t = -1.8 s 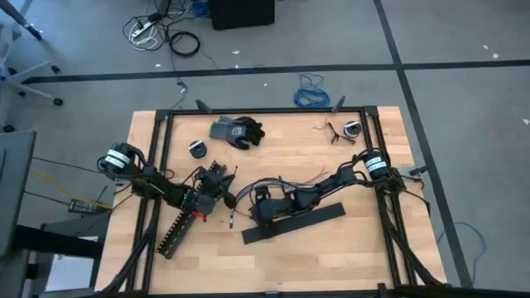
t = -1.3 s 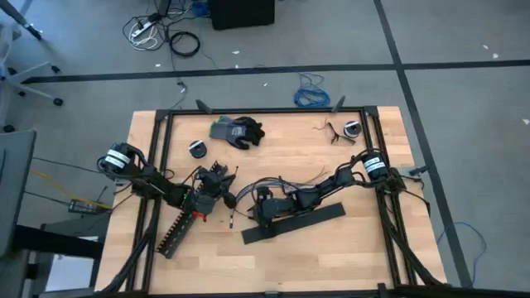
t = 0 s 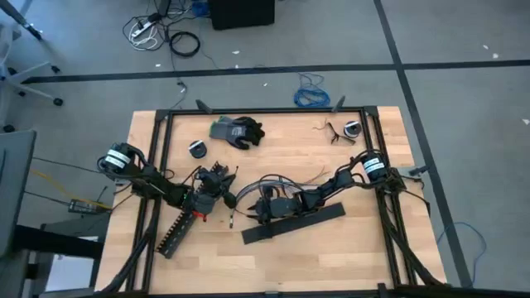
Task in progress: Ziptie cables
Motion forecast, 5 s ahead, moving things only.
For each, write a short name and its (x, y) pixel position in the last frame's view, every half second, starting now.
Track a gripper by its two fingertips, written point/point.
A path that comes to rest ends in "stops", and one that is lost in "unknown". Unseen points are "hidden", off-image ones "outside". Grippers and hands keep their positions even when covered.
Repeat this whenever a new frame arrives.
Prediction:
black zip tie: (232, 197) (232, 197) (234, 197) (239, 197) (241, 195) stops
left gripper: (234, 174)/(236, 175) (234, 175)/(236, 176) (239, 178)/(241, 180) (243, 184)/(244, 187) stops
right gripper: (247, 209)/(246, 216) (249, 207)/(248, 214) (249, 210)/(249, 213) (247, 205)/(247, 207) (249, 195)/(249, 198) (251, 187)/(251, 189) (247, 185)/(247, 188) stops

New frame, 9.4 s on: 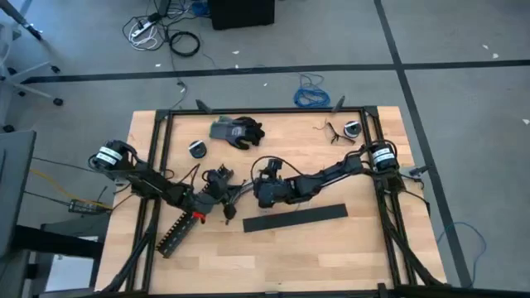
black zip tie: (239, 190) (234, 194) (228, 197) (223, 199) (221, 199) (220, 201) stops
left gripper: (241, 185)/(242, 187) (236, 179)/(237, 181) (230, 174)/(232, 176) (226, 170)/(227, 171) (223, 171)/(224, 172) (221, 171)/(223, 172) stops
right gripper: (253, 182)/(251, 191) (248, 188)/(247, 197) (243, 194)/(244, 204) (239, 200)/(241, 210) (238, 207)/(240, 217) (236, 205)/(238, 214) (235, 203)/(236, 212) (233, 201)/(234, 209) (231, 198)/(232, 205) (228, 193)/(229, 198) (236, 189)/(237, 192)

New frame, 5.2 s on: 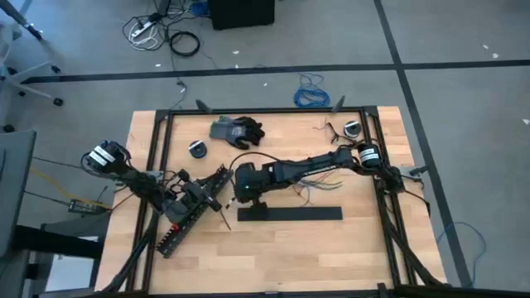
black zip tie: (216, 199) (224, 187) (230, 179) (234, 171) (237, 178) (238, 188) (238, 195) stops
left gripper: (219, 171)/(220, 173) (227, 160)/(229, 161) (232, 150)/(234, 152) (239, 142)/(240, 144) (241, 152)/(242, 154) (241, 161)/(242, 163) (239, 167)/(241, 169) (237, 170)/(238, 172) stops
right gripper: (238, 187)/(239, 190) (236, 188)/(237, 191) (236, 182)/(237, 186) (232, 173)/(233, 177) (234, 177)/(235, 180) (240, 184)/(241, 187) (244, 192)/(244, 195) (242, 194)/(243, 202) (248, 204)/(250, 212) (250, 214)/(253, 223) (248, 214)/(250, 220)

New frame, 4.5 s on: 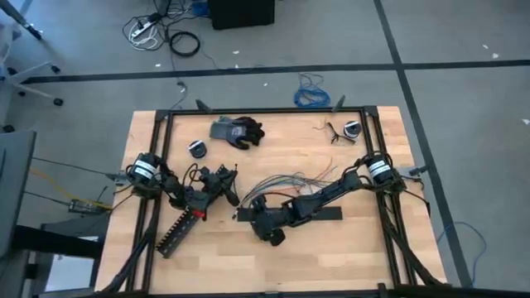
black zip tie: (240, 198) (240, 198) (239, 198) (238, 199) (243, 199) (247, 198) (251, 194) stops
left gripper: (236, 171)/(238, 172) (236, 171)/(238, 172) (237, 171)/(238, 173) (237, 171)/(238, 173) (241, 175)/(243, 177) (245, 179)/(246, 181) stops
right gripper: (250, 214)/(253, 223) (248, 214)/(250, 220) (245, 213)/(247, 218) (243, 213)/(244, 215) (247, 208)/(248, 211) (250, 203)/(251, 205) (251, 195)/(253, 198) (254, 194)/(256, 196) stops

